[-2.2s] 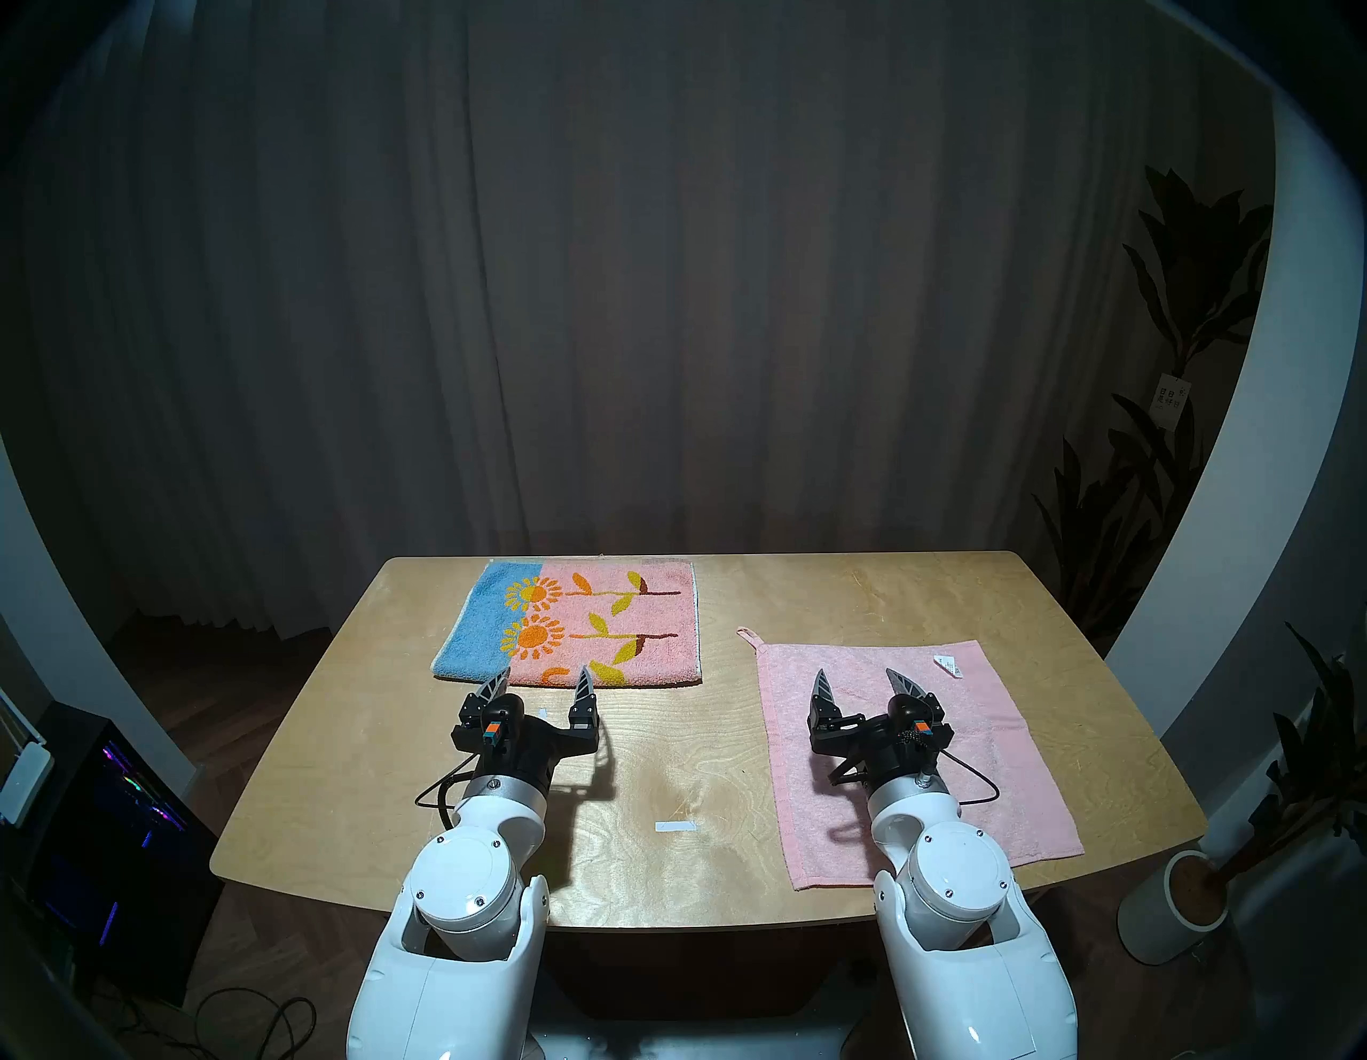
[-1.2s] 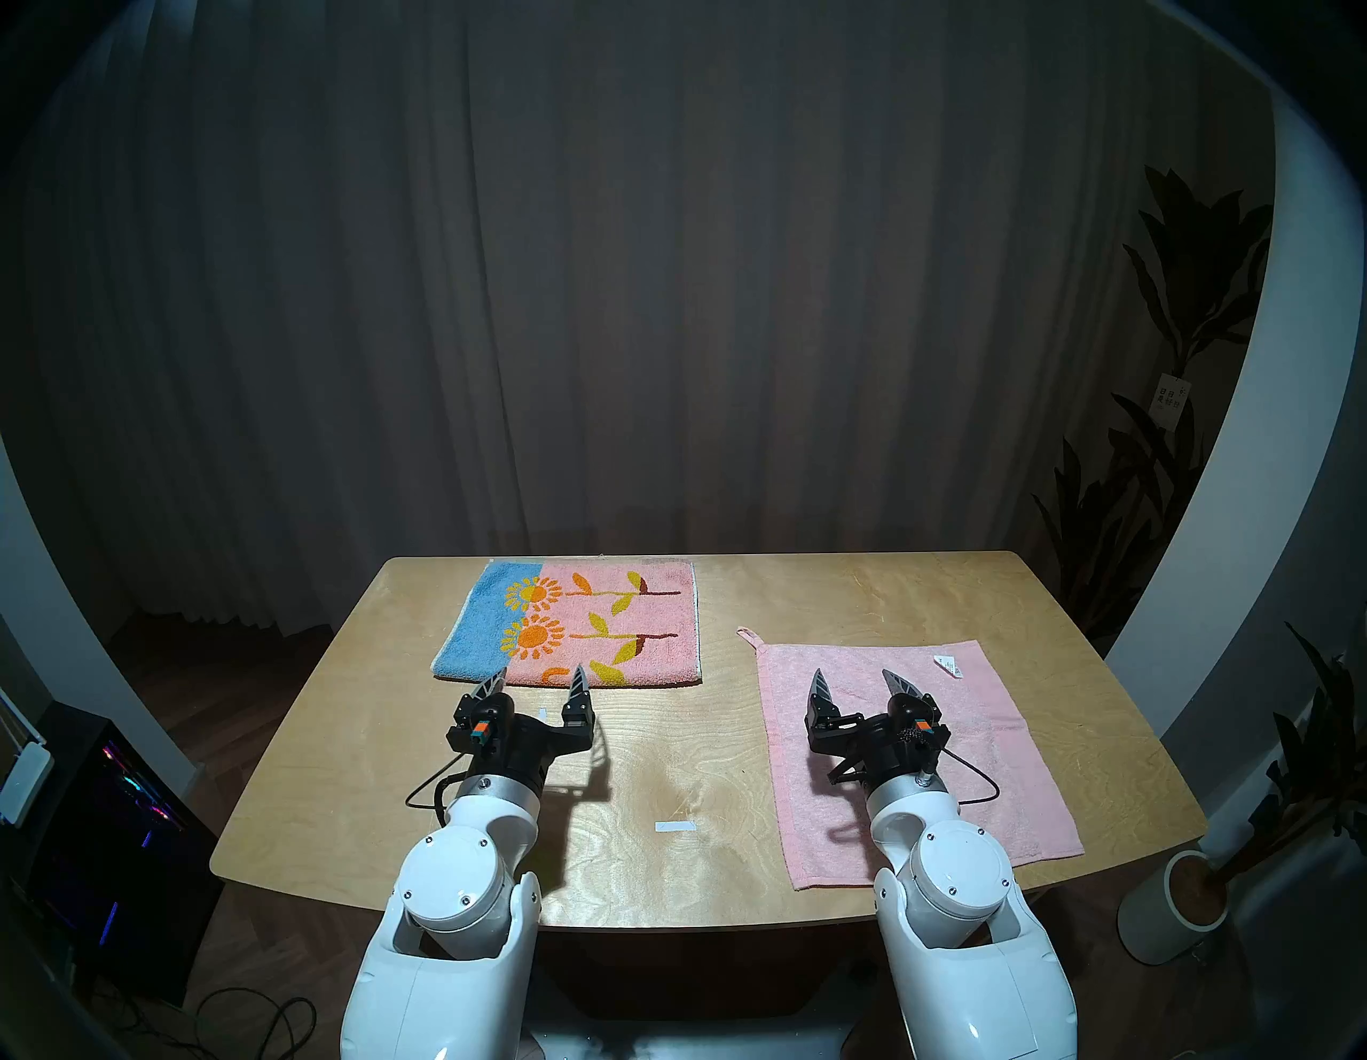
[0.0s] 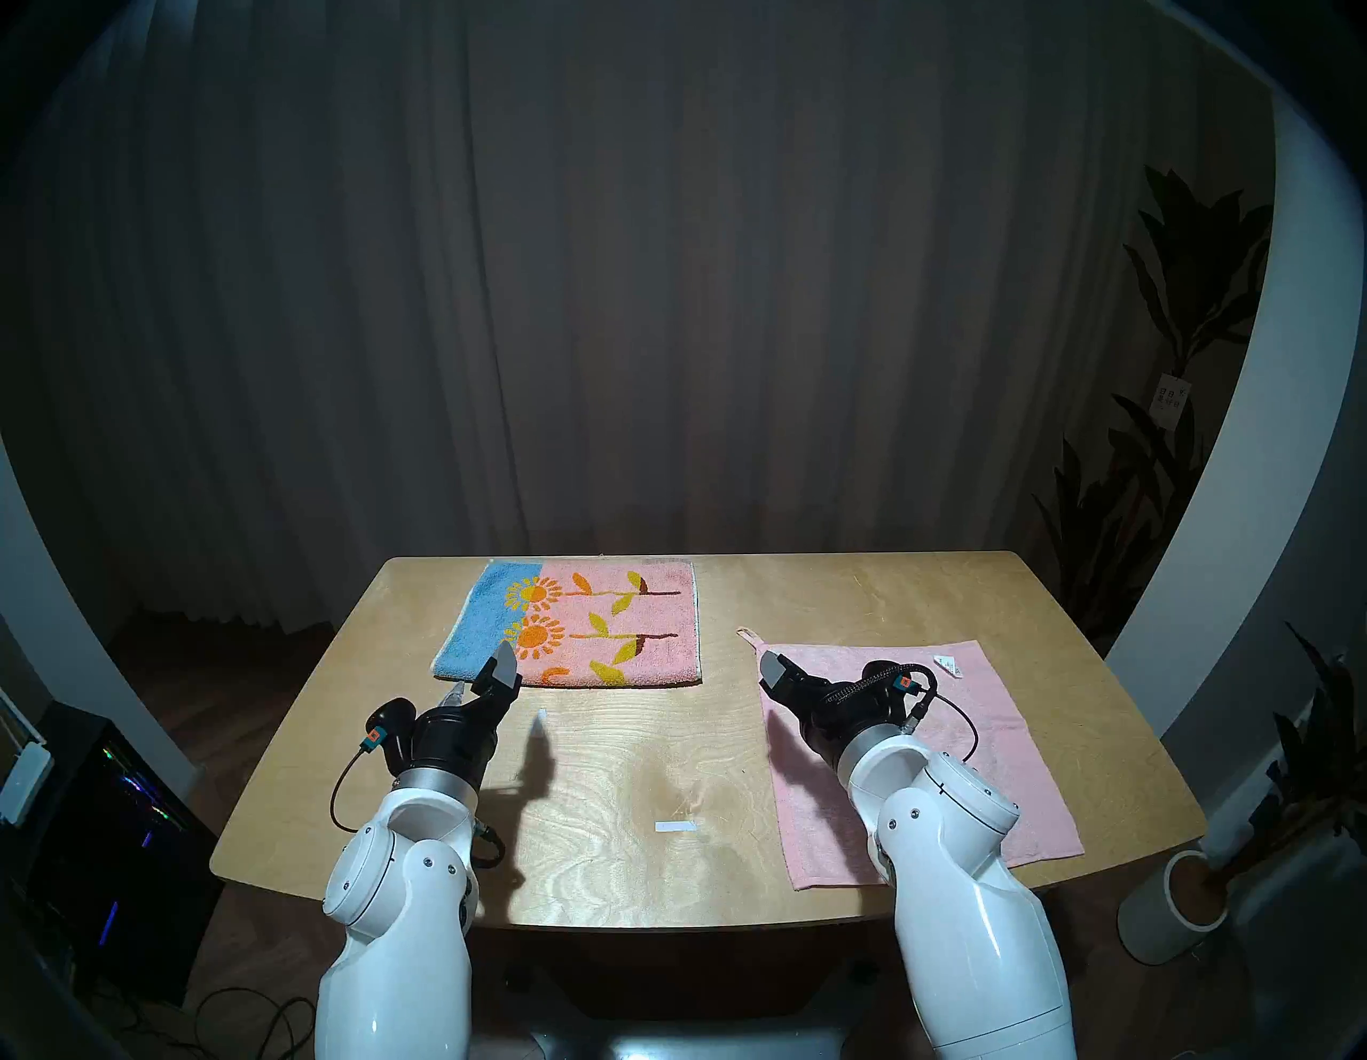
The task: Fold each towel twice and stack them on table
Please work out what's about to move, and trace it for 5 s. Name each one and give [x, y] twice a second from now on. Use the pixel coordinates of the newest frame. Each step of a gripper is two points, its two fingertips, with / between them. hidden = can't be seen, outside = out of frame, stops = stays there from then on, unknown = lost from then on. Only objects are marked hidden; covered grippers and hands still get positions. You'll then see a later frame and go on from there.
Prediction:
robot's left gripper: [466, 682]/[508, 647] [463, 682]/[490, 640] [461, 675]/[469, 629] [454, 682]/[448, 634] [444, 699]/[432, 650] [457, 707]/[445, 655] [468, 719]/[455, 663] [470, 720]/[461, 661] [463, 728]/[460, 668] [470, 721]/[470, 663] [474, 712]/[478, 656]
robot's right gripper: [815, 678]/[770, 653] [780, 684]/[743, 652] [747, 677]/[721, 635] [716, 670]/[704, 618] [700, 667]/[705, 608] [691, 679]/[709, 618] [670, 694]/[692, 634] [676, 711]/[699, 655] [669, 708]/[687, 651] [665, 701]/[676, 645] [668, 697]/[680, 642]

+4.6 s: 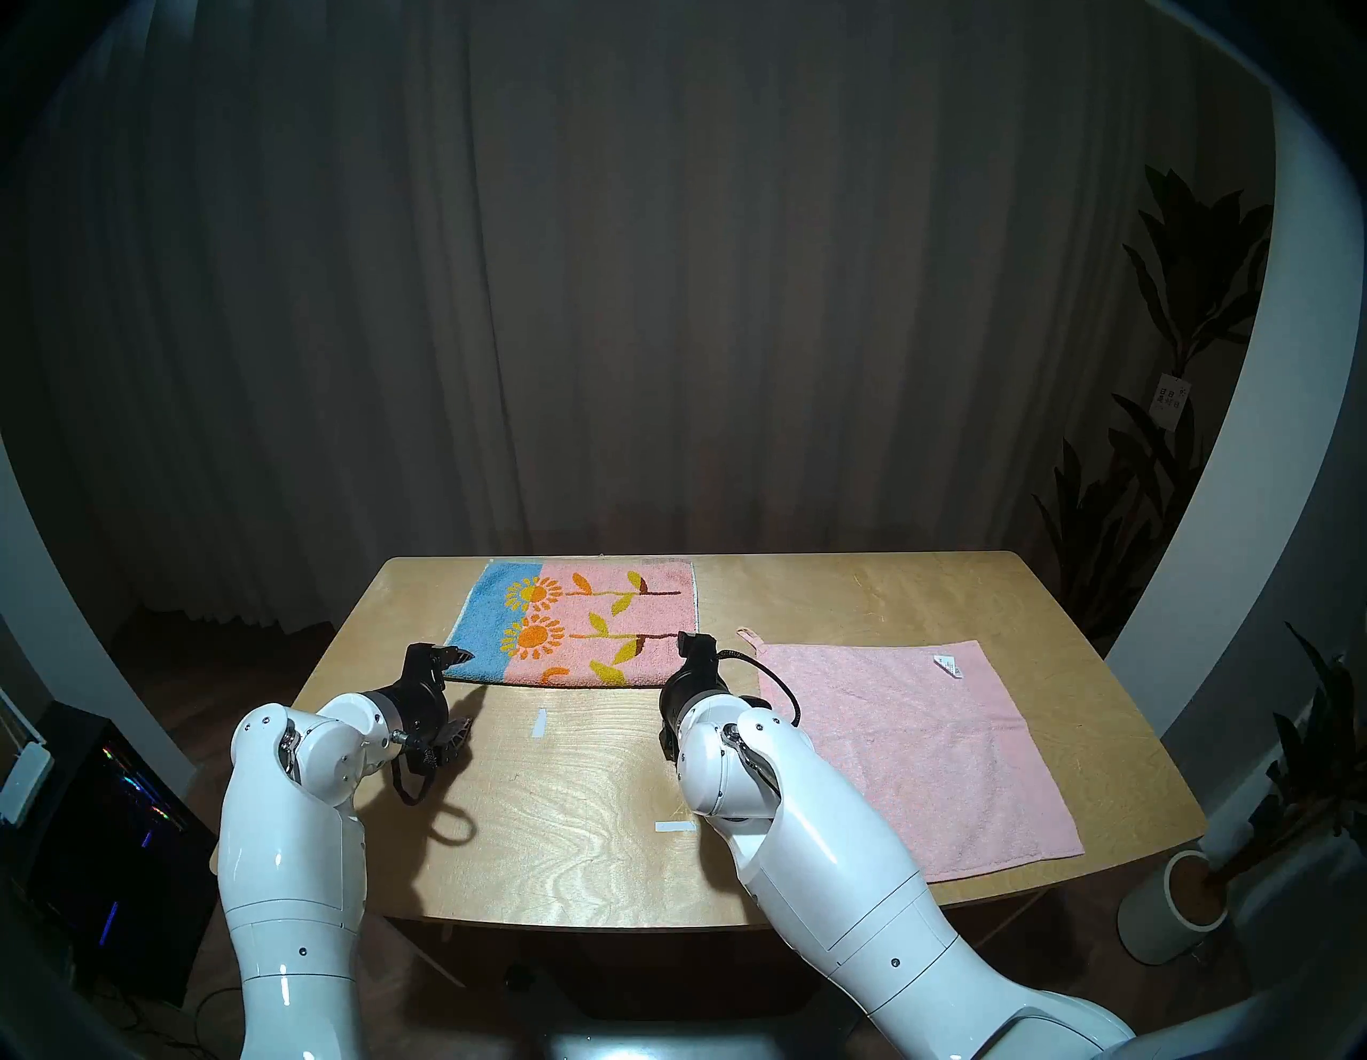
pink and blue sunflower towel: [575, 624] [575, 624] [575, 624] [575, 624] [575, 624] [575, 624] [579, 626] [590, 641] [600, 658] [600, 680] [599, 695]
robot's left gripper: [472, 719]/[472, 662] [473, 709]/[478, 653] [472, 692]/[477, 638] [470, 681]/[476, 631] [471, 682]/[477, 634] [470, 685]/[475, 648] [473, 668]/[473, 667] [478, 683]/[478, 682] [488, 707]/[488, 706] [487, 748]/[487, 746] [478, 769]/[478, 767]
robot's right gripper: [665, 700]/[676, 644] [668, 696]/[681, 641] [668, 689]/[682, 635] [664, 683]/[679, 630] [662, 683]/[673, 639] [663, 683]/[668, 663] [670, 678]/[671, 676] [680, 700]/[680, 698] [697, 717]/[698, 715] [707, 740]/[708, 738] [720, 736]/[720, 734]

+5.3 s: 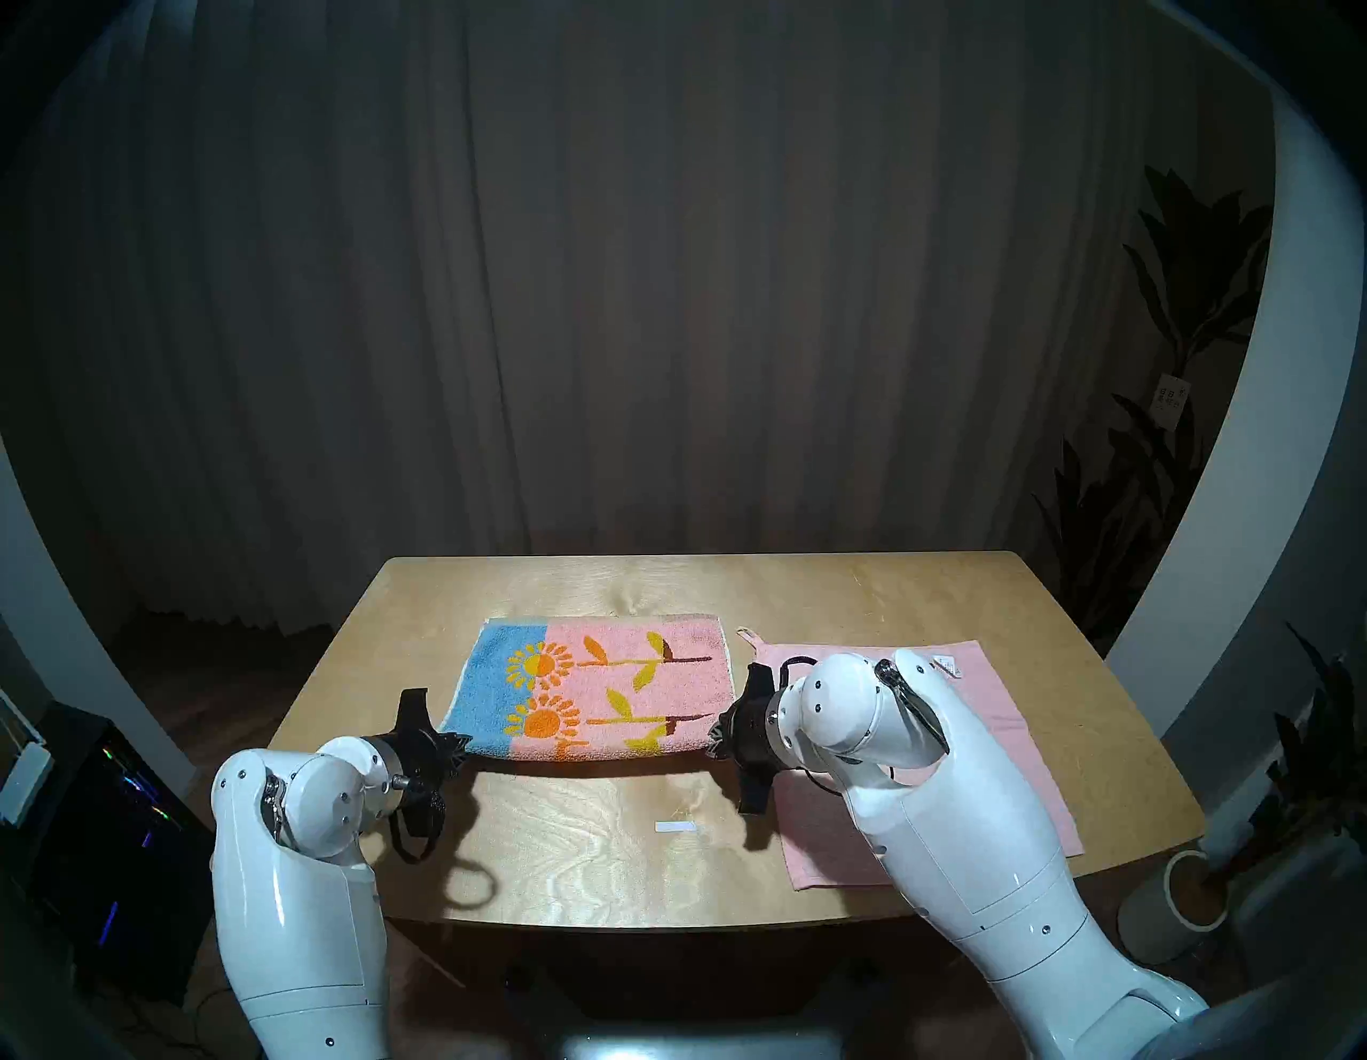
pink and blue sunflower towel: [596, 688] [592, 681] [590, 673] [591, 666] [596, 662] [598, 657] [595, 651] [592, 648] stops
robot's left gripper: [471, 751]/[471, 749] [471, 723]/[471, 721] [469, 716]/[469, 715] [473, 676]/[473, 674] [490, 653]/[489, 651] [496, 636]/[496, 634] [499, 615]/[499, 613] [502, 618]/[502, 617] [500, 612]/[500, 610] [485, 624]/[485, 571] [479, 574]/[479, 520]
robot's right gripper: [707, 744]/[708, 742] [694, 716]/[694, 714] [694, 682]/[695, 680] [688, 664]/[689, 663] [690, 657]/[691, 655] [695, 650]/[695, 648] [694, 640]/[695, 638] [691, 635]/[692, 634] [689, 631]/[690, 628] [676, 633]/[695, 593] [664, 603]/[681, 562]

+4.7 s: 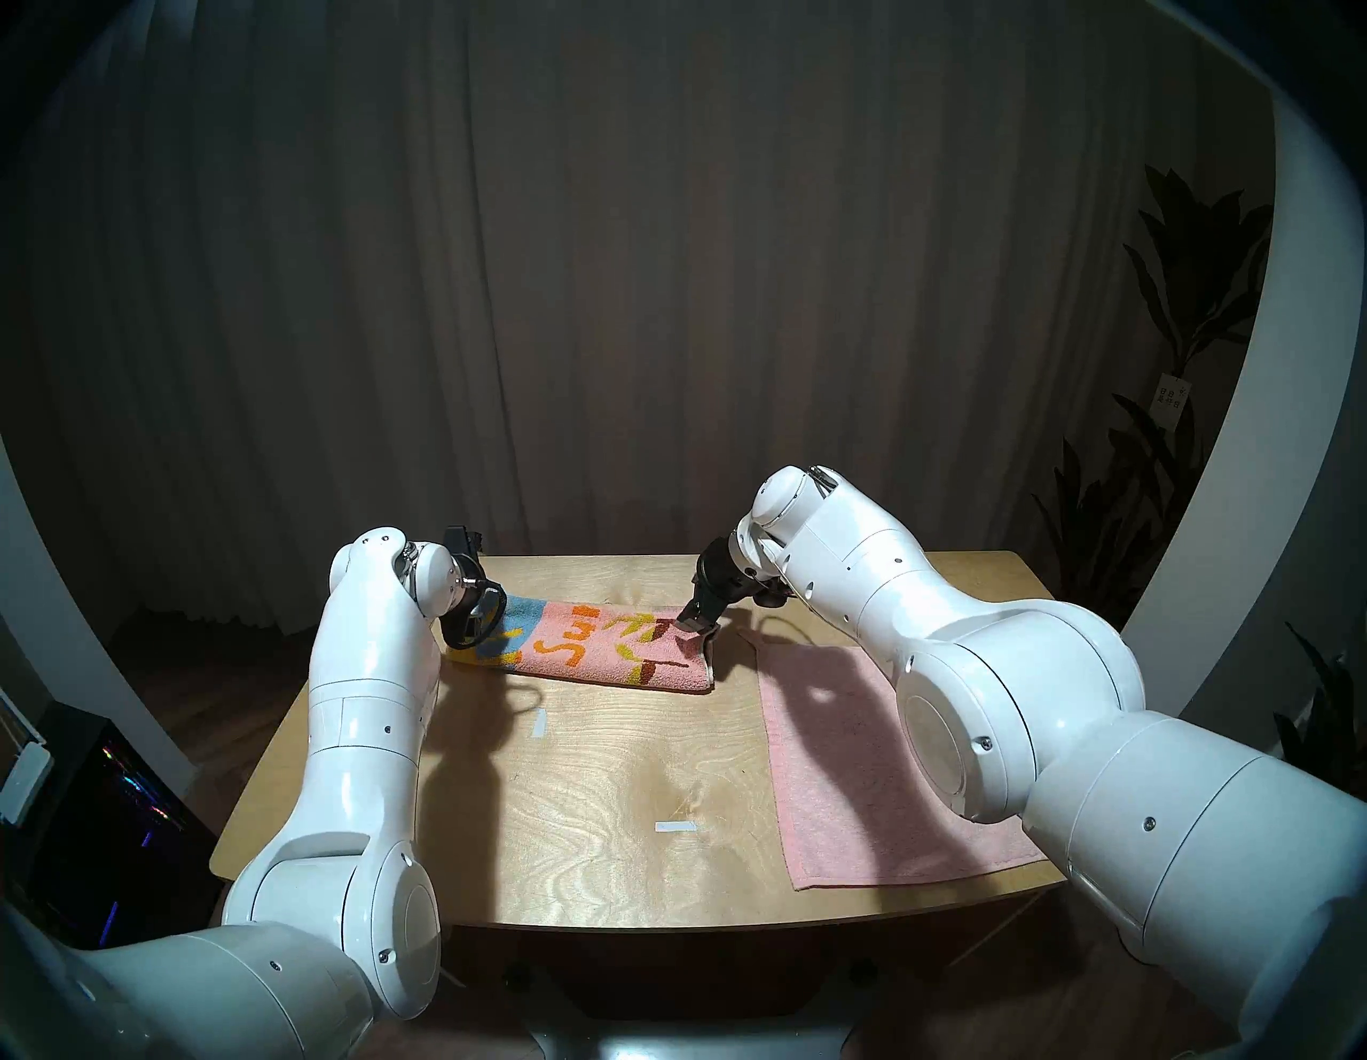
robot's left gripper: [481, 613]/[482, 560] [473, 575]/[473, 520] [452, 618]/[450, 563] [450, 642]/[446, 587] [464, 671]/[458, 614] [471, 680]/[463, 624] [473, 659]/[464, 603] [488, 667]/[485, 612] [488, 679]/[490, 625] [478, 677]/[485, 624] [473, 667]/[484, 615]
robot's right gripper: [672, 623]/[691, 583] [661, 593]/[677, 550] [653, 571]/[665, 526] [660, 591]/[669, 544] [679, 569]/[686, 519] [692, 575]/[692, 517] [708, 606]/[701, 544] [726, 613]/[717, 550] [738, 604]/[731, 542] [751, 587]/[750, 528] [765, 574]/[766, 518]

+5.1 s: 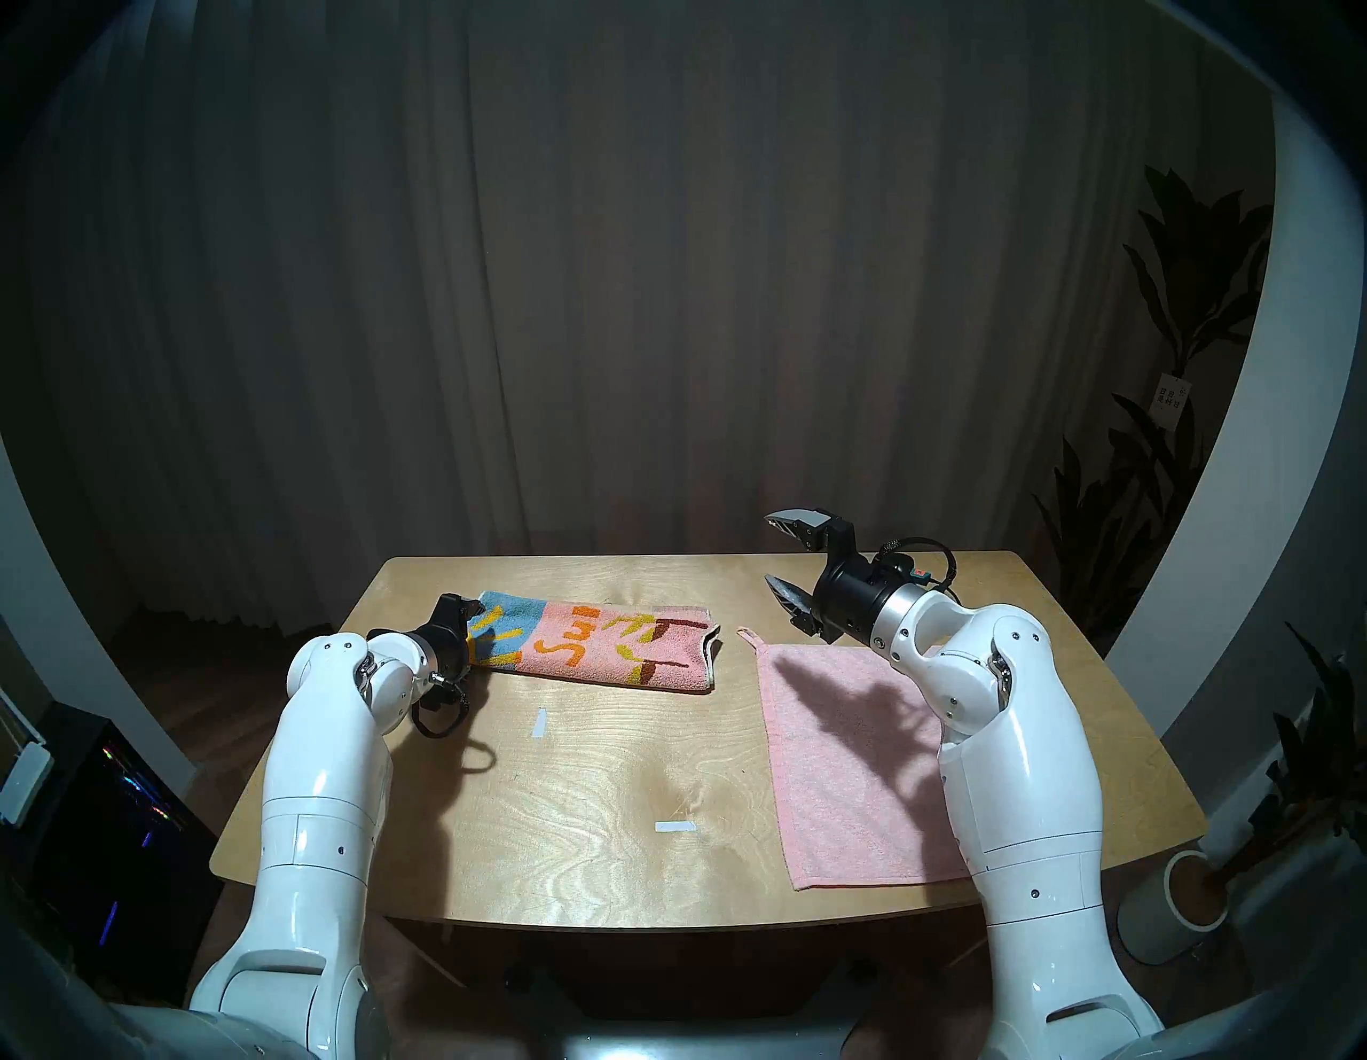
pink and blue sunflower towel: [583, 643] [585, 641] [585, 643] [577, 650] [570, 657] [588, 654] [613, 648] [641, 643] [673, 641] [690, 639] [690, 641]
robot's left gripper: [473, 664]/[484, 613] [475, 658]/[486, 609] [479, 656]/[485, 631] [469, 656]/[469, 654] [452, 668]/[452, 667] [488, 626]/[488, 624] [541, 617]/[542, 615] [592, 599]/[594, 598] [642, 607]/[644, 607] [689, 608]/[691, 608] [716, 639]/[718, 639]
robot's right gripper: [766, 574]/[766, 518] [757, 561]/[756, 510] [774, 577]/[760, 535] [789, 577]/[772, 539] [823, 583]/[800, 552] [855, 593]/[825, 573] [873, 588]/[846, 570] [877, 587]/[852, 569] [887, 598]/[862, 580] [894, 604]/[869, 586] [902, 602]/[877, 583]

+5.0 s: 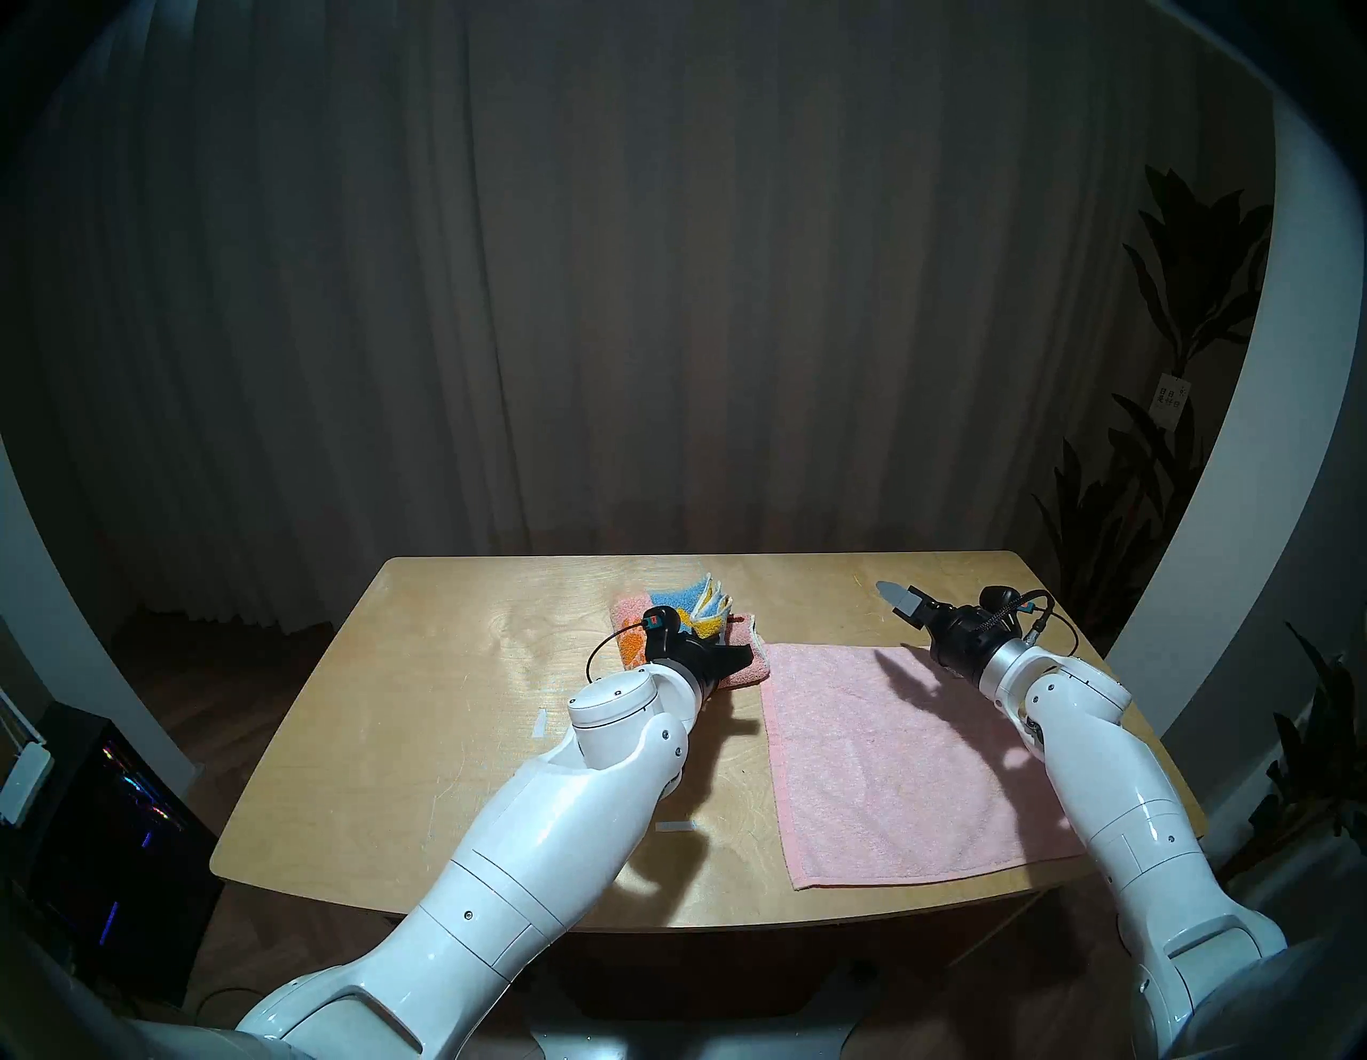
robot's left gripper: [716, 639]/[718, 639] [732, 630]/[739, 629] [718, 626]/[769, 609] [732, 615]/[770, 580] [702, 590]/[724, 544] [679, 605]/[693, 556] [656, 620]/[664, 569] [630, 633]/[634, 582] [620, 657]/[621, 604] [619, 674]/[619, 621] [638, 680]/[640, 626]
robot's right gripper: [902, 602]/[877, 583] [913, 620]/[888, 601] [923, 609]/[898, 590] [933, 600]/[909, 579] [887, 599]/[877, 569] [885, 565]/[889, 530] [907, 568]/[920, 529] [927, 591]/[945, 550] [953, 625]/[973, 582] [982, 675]/[1000, 629] [1031, 720]/[1046, 671]

